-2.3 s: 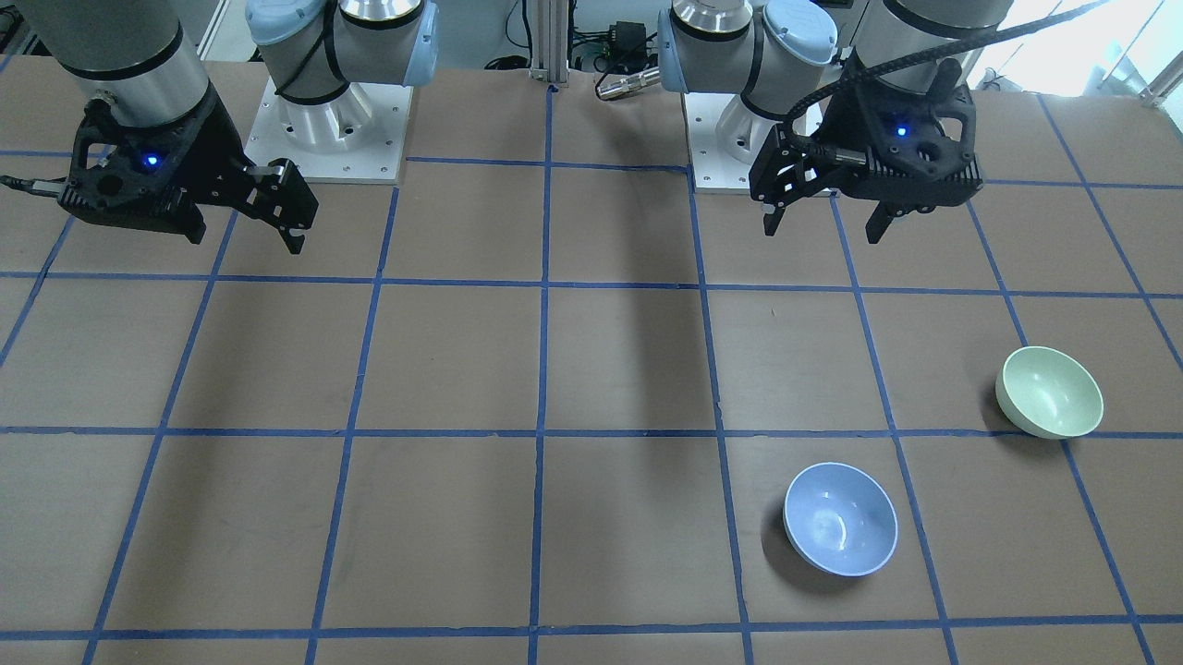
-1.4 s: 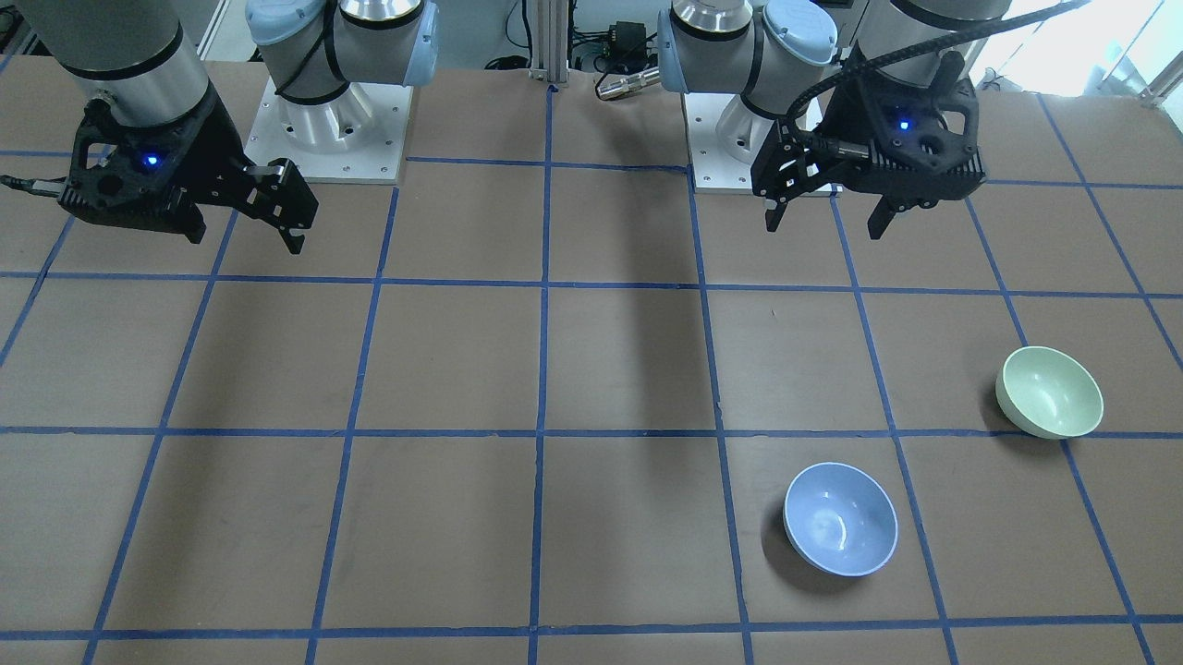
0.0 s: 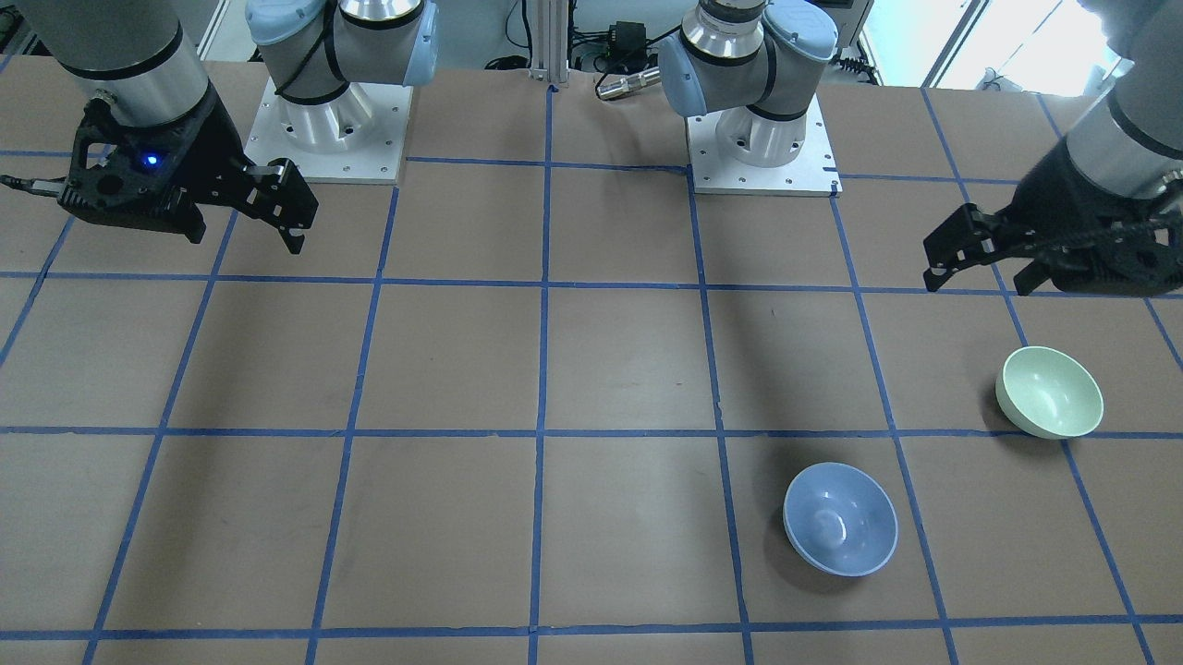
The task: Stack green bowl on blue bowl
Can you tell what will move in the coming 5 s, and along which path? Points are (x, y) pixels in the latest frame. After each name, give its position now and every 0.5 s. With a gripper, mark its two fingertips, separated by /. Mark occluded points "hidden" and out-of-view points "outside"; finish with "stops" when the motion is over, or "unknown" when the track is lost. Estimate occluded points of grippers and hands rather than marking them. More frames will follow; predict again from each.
robot's left gripper: (1012, 290)/(929, 286) (1083, 322)/(1012, 318) (1128, 368)/(1065, 360) (1131, 400)/(1076, 389) (1116, 409)/(1065, 395) (1101, 410)/(1052, 395) (1089, 408)/(1042, 394) (1064, 406)/(1038, 398) (1057, 402)/(1047, 400) (1067, 394)/(1061, 392) (1086, 386)/(1080, 385)

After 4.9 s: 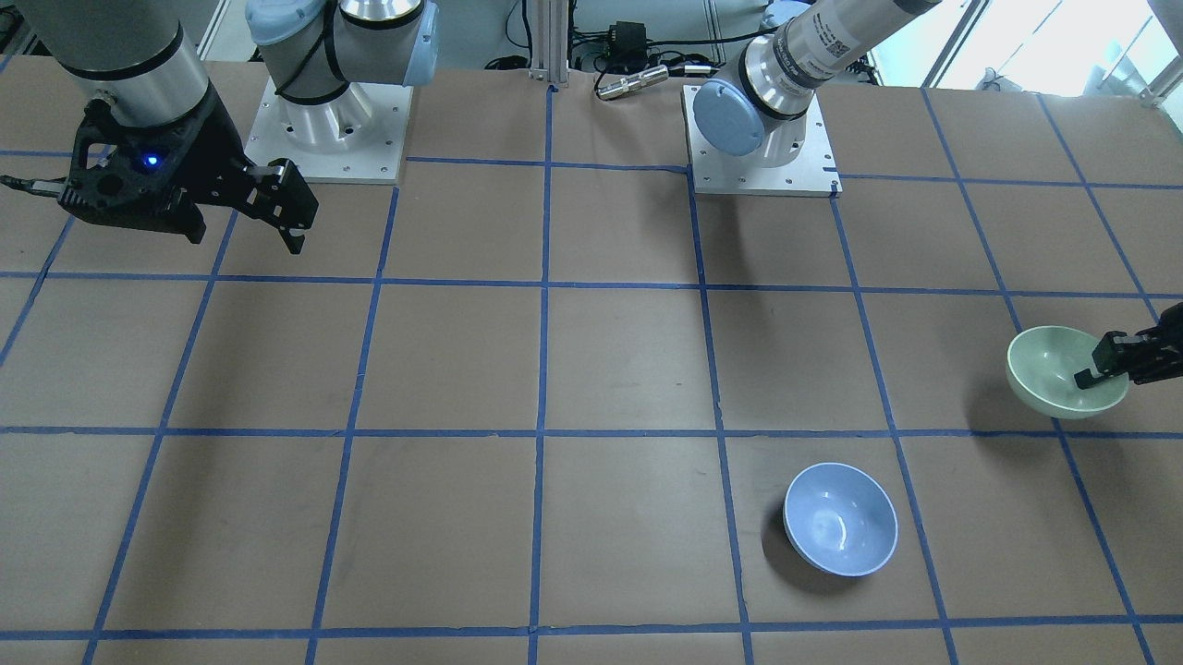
green bowl: (1067, 371) (1025, 409) (983, 446) (947, 471) (912, 489) (884, 502) (866, 507) (849, 512) stops
robot's left gripper: (1081, 386)/(1075, 385) (1068, 405)/(1062, 404) (1007, 445)/(1001, 444) (953, 483)/(947, 484) (921, 500)/(915, 500) (901, 501)/(895, 500) (897, 506)/(889, 506) (900, 503)/(881, 503) (926, 494)/(878, 492) (913, 447)/(843, 444) (886, 360)/(803, 357)

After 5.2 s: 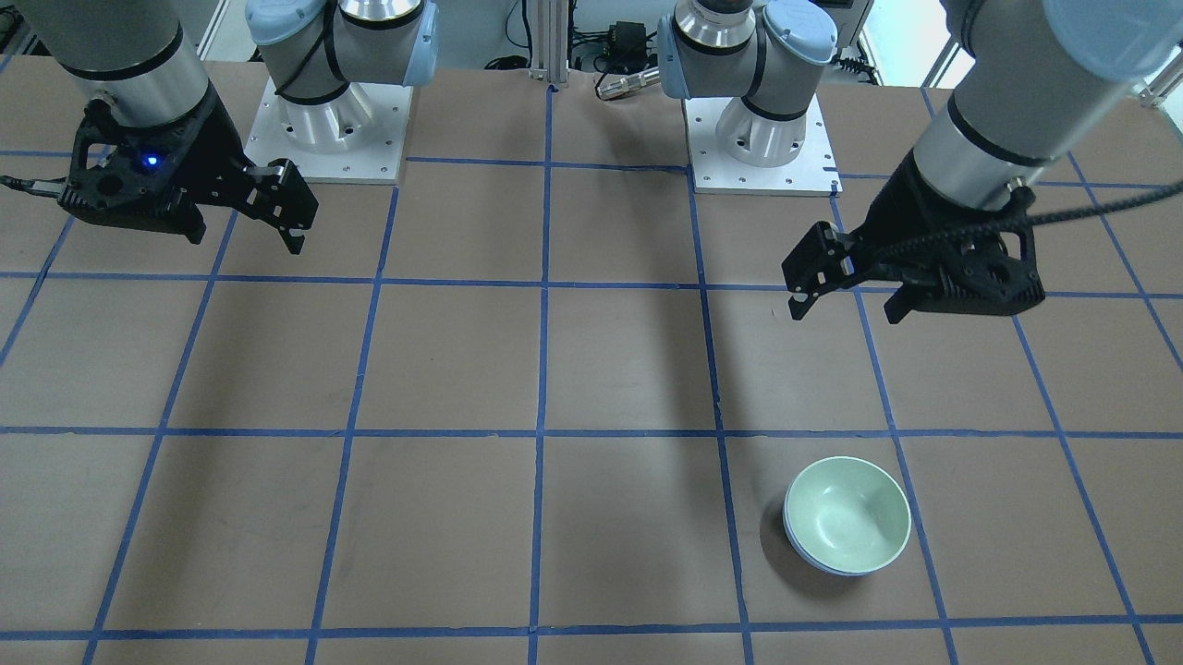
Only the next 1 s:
robot's left gripper: (882, 320)/(795, 317) (879, 250)/(785, 246) (867, 232)/(774, 226)

